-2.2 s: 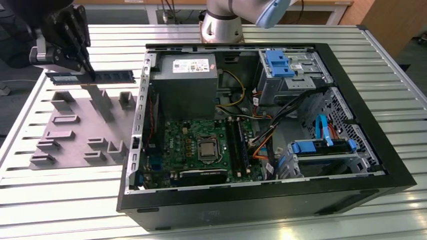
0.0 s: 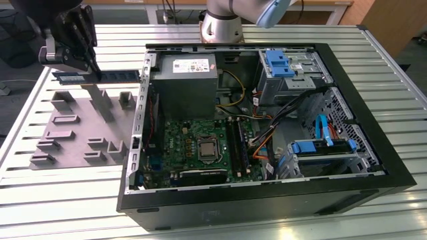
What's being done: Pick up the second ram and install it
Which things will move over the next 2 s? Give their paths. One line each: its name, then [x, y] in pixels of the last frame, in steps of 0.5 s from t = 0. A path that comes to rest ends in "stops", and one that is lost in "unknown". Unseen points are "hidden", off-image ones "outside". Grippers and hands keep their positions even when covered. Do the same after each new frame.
blue RAM stick: [96, 77] [96, 77] [99, 77] [102, 77] [105, 77]

